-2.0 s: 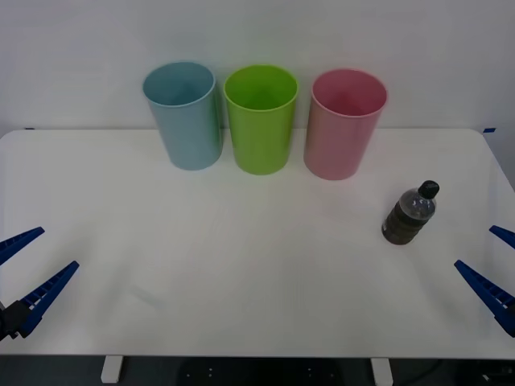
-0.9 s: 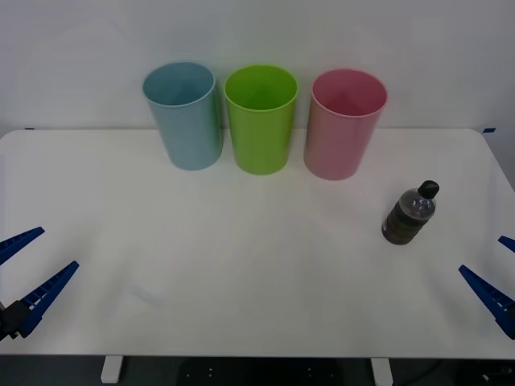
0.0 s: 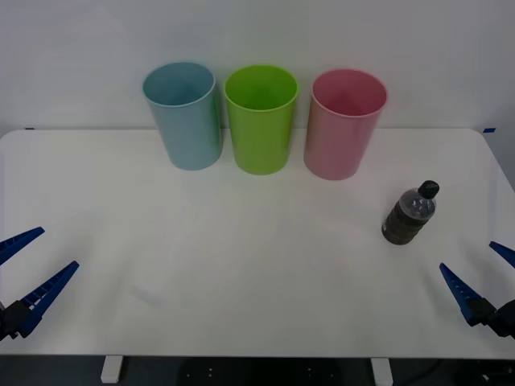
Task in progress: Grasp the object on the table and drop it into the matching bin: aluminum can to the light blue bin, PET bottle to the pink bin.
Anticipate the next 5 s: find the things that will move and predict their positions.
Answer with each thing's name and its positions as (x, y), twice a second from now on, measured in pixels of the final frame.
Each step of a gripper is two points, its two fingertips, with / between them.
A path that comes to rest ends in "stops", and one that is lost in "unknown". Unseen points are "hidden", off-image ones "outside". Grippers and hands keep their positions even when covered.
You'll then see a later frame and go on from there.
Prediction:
PET bottle with dark label and black cap: (410, 214) (410, 214) (410, 214) (410, 214) (410, 214) (410, 214) (408, 215) (407, 217) (416, 217) (424, 201) (443, 171)
robot's right gripper: (446, 265)/(492, 246) (431, 261)/(475, 244) (418, 250)/(461, 236) (403, 240)/(444, 226) (388, 231)/(427, 216) (375, 223)/(414, 209) (375, 219)/(410, 207) (388, 214)/(398, 210) (396, 214)/(406, 210) (401, 197)/(410, 194) (412, 169)/(421, 167)

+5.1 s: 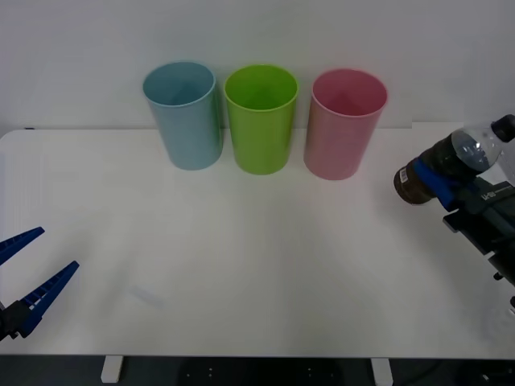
PET bottle with dark label and black cap: (450, 162) (475, 102) (445, 51) (419, 50) (393, 50) (365, 61) (338, 125) (342, 127) (339, 127) (334, 128) (333, 129)
robot's right gripper: (421, 158)/(430, 156) (451, 96)/(461, 93) (416, 51)/(424, 48) (373, 40)/(381, 38) (353, 38)/(361, 36) (343, 42)/(370, 34) (343, 46)/(378, 36) (360, 61)/(394, 49) (388, 104)/(421, 86) (417, 168)/(450, 135) (443, 229)/(472, 188)

